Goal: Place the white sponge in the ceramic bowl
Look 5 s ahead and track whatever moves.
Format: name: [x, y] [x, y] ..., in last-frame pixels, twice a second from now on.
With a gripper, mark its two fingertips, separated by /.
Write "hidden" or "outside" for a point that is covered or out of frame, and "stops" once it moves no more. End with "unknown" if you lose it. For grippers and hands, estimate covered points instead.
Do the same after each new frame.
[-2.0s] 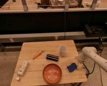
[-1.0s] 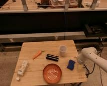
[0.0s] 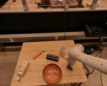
blue sponge: [71, 65] [71, 65] [71, 65] [71, 65] [71, 65] [71, 65] [71, 66] [70, 66] [68, 66] [66, 66] [65, 66]
robot's right gripper: [72, 68]/[64, 58] [78, 68]/[68, 60] [77, 67]/[67, 60] [77, 66]/[67, 59] [77, 67]/[67, 60] [75, 67]/[69, 62] [73, 66]/[71, 64] [71, 64]/[70, 63] [69, 62]/[68, 62] [66, 62]/[66, 61] [64, 62]/[63, 62]

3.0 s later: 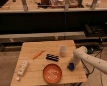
blue sponge: [71, 66] [70, 66] [68, 66] [66, 66] [65, 66] [63, 66] [62, 66] [60, 66] [58, 66] [57, 66] [55, 66]
robot's right gripper: [73, 66]/[71, 64] [71, 64]/[70, 63] [69, 62]/[68, 62] [66, 62]/[66, 61] [64, 62]/[63, 62] [62, 62]/[61, 62] [60, 62]/[60, 62] [58, 62]/[57, 62] [57, 62]/[56, 62] [55, 63]/[55, 62] [55, 63]/[54, 62]

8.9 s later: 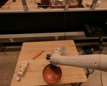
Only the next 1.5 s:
robot's right gripper: [53, 63]/[52, 63] [53, 63]/[53, 63] [54, 64]/[52, 63] [56, 66]/[47, 64]

